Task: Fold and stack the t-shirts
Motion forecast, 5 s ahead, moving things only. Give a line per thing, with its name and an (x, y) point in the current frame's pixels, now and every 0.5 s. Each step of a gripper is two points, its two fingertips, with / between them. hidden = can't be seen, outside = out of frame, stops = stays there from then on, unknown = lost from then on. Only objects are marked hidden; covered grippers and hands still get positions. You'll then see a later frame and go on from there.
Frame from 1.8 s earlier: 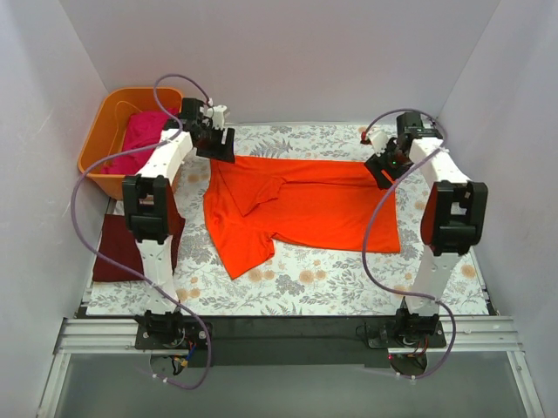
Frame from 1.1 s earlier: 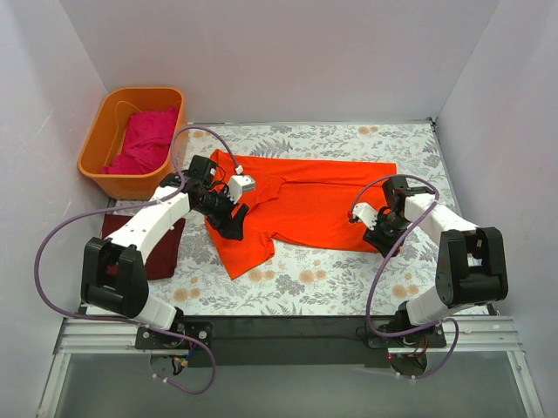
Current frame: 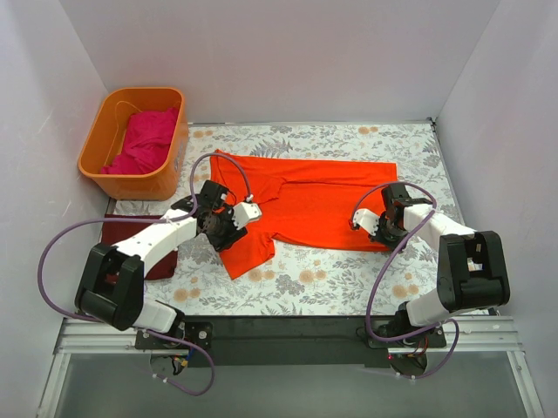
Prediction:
orange t-shirt: (296, 207) (296, 207) (296, 214) (299, 204) (300, 198) (302, 193) stops
robot's left gripper: (225, 236)/(230, 247) (218, 248)/(219, 250) (215, 252)/(216, 254) (208, 223)/(209, 225) (215, 201)/(216, 202) (215, 180)/(216, 181) (218, 179)/(220, 180) (216, 175)/(221, 180) (199, 190)/(214, 197) (201, 200)/(216, 206) (201, 202)/(217, 207)
robot's right gripper: (395, 249)/(395, 249) (396, 249)/(396, 249) (399, 255)/(399, 255) (401, 234)/(401, 234) (399, 212)/(399, 212) (396, 197)/(396, 197) (393, 194)/(393, 194) (392, 197)/(396, 187) (401, 212)/(410, 207) (393, 220)/(403, 218) (392, 211)/(399, 210)

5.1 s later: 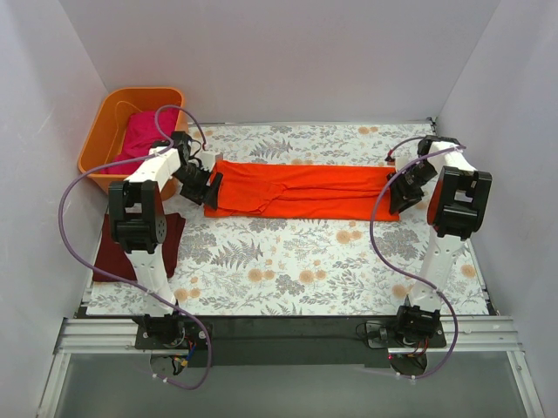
robot's left gripper: (202, 204)/(217, 209) (202, 204)/(217, 209) (205, 204)/(217, 208) (211, 207)/(214, 208) (209, 200)/(211, 200) (208, 208)/(211, 209) (210, 194)/(218, 196) (216, 205)/(225, 204) (218, 211)/(226, 209) stops
robot's right gripper: (391, 213)/(398, 212) (392, 213)/(397, 213) (392, 212)/(397, 211) (395, 211)/(395, 211) (402, 214)/(402, 214) (402, 220)/(402, 220) (396, 199)/(404, 197) (315, 191)/(320, 187) (261, 210)/(267, 205) (260, 217)/(268, 214) (261, 216)/(264, 216)

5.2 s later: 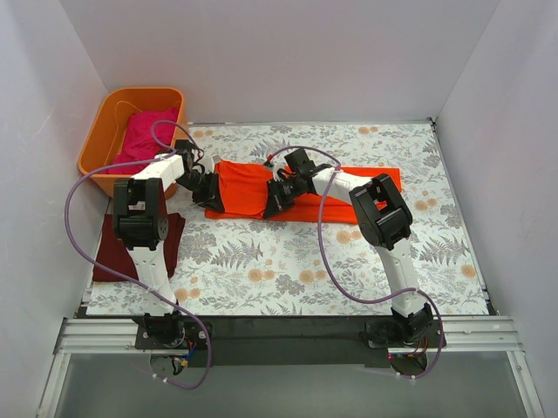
robot's left gripper: (223, 211)/(225, 210) (230, 191)/(231, 191) (240, 167)/(241, 167) (240, 165)/(243, 164) (235, 168)/(241, 165) (233, 168)/(239, 165) (230, 190)/(234, 189) (228, 191)/(232, 190) (228, 148)/(237, 148) (242, 160)/(250, 160) (247, 156)/(252, 156)
robot's right gripper: (263, 217)/(263, 217) (265, 207)/(266, 207) (275, 188)/(285, 181) (281, 183)/(285, 177) (260, 192)/(264, 185) (259, 201)/(262, 196) (264, 190)/(268, 185) (280, 176)/(286, 170) (288, 174)/(296, 168) (275, 175)/(280, 170) (267, 182)/(273, 177)

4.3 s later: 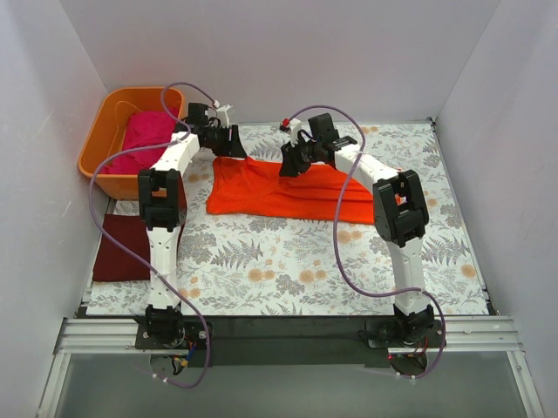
orange t-shirt: (304, 191) (304, 191) (304, 191) (304, 191) (304, 191) (304, 191) (305, 191) (307, 189) (308, 194) (307, 203) (305, 211)
robot's left gripper: (238, 155)/(247, 156) (246, 156)/(252, 157) (248, 156)/(249, 156) (245, 167)/(246, 167) (242, 184)/(243, 184) (243, 193)/(248, 193) (235, 189)/(244, 190) (230, 204)/(241, 205) (238, 156)/(248, 159) (236, 136)/(251, 139) (230, 163)/(245, 165)
robot's right gripper: (279, 174)/(285, 169) (268, 181)/(274, 176) (268, 180)/(275, 175) (271, 178)/(278, 174) (273, 178)/(280, 174) (279, 177)/(285, 173) (345, 168)/(350, 164) (376, 194)/(378, 190) (354, 246)/(355, 242) (355, 223)/(356, 220) (346, 248)/(346, 247)

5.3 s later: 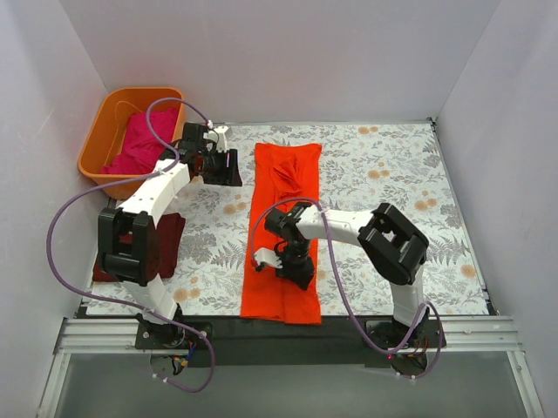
orange t-shirt: (283, 234) (279, 237) (279, 237) (284, 216) (288, 202) stops
robot's left gripper: (229, 183)/(242, 184) (248, 190)/(256, 190) (260, 203)/(265, 202) (261, 184)/(265, 184) (258, 173)/(266, 172) (237, 110)/(258, 119) (261, 242)/(266, 266) (264, 260)/(267, 275) (264, 267)/(265, 281) (267, 270)/(267, 272) (264, 282)/(264, 284)
robot's right gripper: (305, 288)/(304, 286) (303, 207)/(304, 205) (307, 198)/(307, 197) (310, 173)/(310, 173) (308, 162)/(316, 154) (308, 116)/(327, 88) (320, 264)/(315, 238) (318, 278)/(314, 263) (316, 277)/(313, 266) (308, 267)/(308, 267) (311, 290)/(311, 290)

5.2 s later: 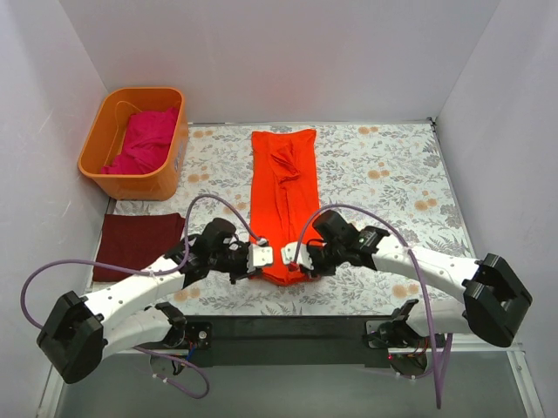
orange t-shirt: (285, 207) (285, 195) (284, 184) (284, 182) (284, 182) (284, 182) (284, 182) (284, 182) (284, 182) (284, 181) (282, 171)
robot's left gripper: (262, 271)/(262, 274) (261, 218)/(262, 220) (261, 178)/(261, 180) (261, 178)/(262, 180) (256, 169)/(261, 178) (262, 207)/(267, 208) (254, 232)/(258, 229) (246, 209)/(252, 212) (255, 210)/(259, 220) (257, 226)/(257, 231) (261, 194)/(261, 196)
robot's right gripper: (306, 272)/(306, 272) (307, 223)/(307, 223) (302, 190)/(302, 190) (303, 183)/(303, 183) (307, 181)/(307, 172) (298, 205)/(298, 203) (307, 236)/(308, 236) (311, 220)/(314, 213) (307, 227)/(309, 216) (310, 228)/(310, 227) (312, 199)/(312, 199)

